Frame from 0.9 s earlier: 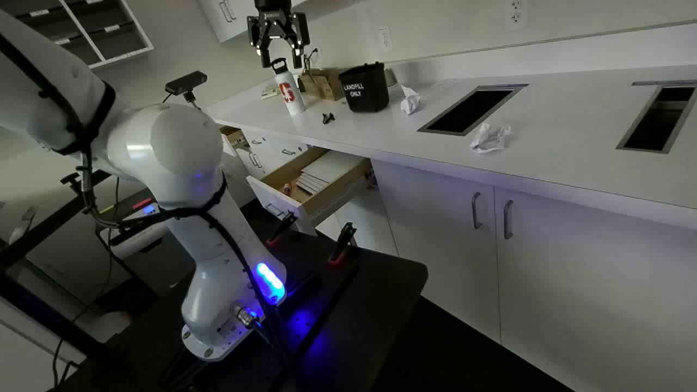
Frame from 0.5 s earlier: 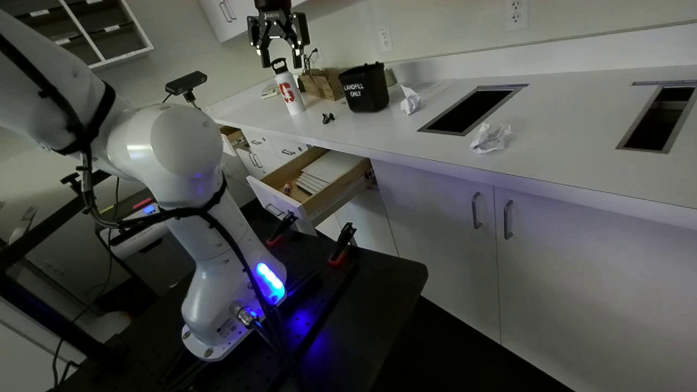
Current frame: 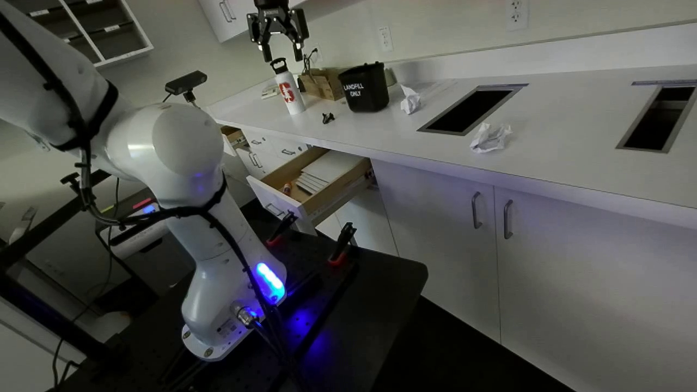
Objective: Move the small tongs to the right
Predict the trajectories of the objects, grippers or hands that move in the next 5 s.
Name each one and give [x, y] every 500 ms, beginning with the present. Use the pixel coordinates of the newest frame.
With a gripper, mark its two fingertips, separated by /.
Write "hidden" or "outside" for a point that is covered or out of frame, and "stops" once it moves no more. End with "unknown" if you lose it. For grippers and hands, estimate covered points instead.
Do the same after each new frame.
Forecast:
gripper: [299, 62]/[271, 62] [296, 60]/[272, 62] [301, 75]/[281, 74] [302, 74]/[283, 73] [313, 87]/[297, 87] [317, 101]/[303, 101] [322, 108]/[308, 108] [328, 113]/[314, 113] [331, 117]/[318, 117] [333, 120]/[323, 120] [332, 120]/[328, 119]

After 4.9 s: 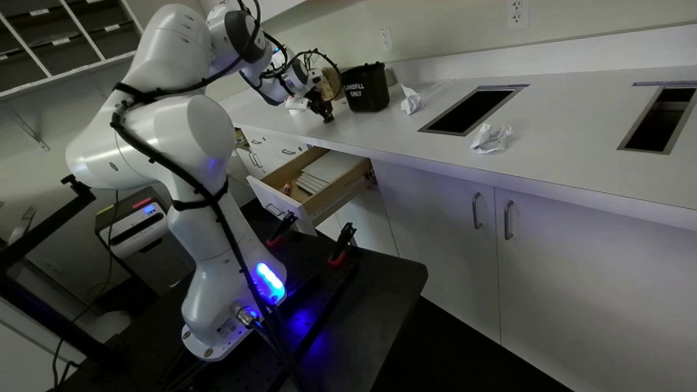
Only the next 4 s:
small black tongs: [329, 118] [330, 117] [340, 108] [355, 114] [374, 125] [379, 124] stops
gripper: [332, 120]/[328, 120] [333, 119]/[329, 118] [344, 108]/[341, 108] [358, 116]/[357, 115] [379, 128]/[380, 125] [382, 127]/[382, 123] [379, 129]/[379, 126] [378, 132]/[378, 128] [376, 128]/[377, 116]

